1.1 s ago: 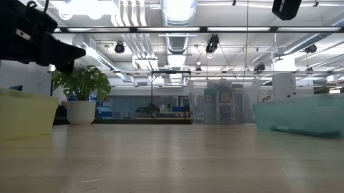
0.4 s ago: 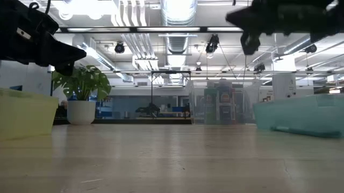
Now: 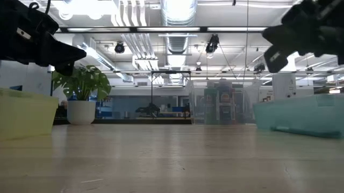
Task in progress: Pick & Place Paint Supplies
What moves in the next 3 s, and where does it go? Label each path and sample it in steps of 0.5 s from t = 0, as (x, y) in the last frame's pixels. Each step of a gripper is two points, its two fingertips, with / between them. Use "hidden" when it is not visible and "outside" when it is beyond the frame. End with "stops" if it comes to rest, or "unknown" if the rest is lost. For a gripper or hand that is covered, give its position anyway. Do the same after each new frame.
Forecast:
robot's right gripper: (260, 31)/(259, 33) (269, 46)/(268, 47) (271, 38)/(270, 40) stops

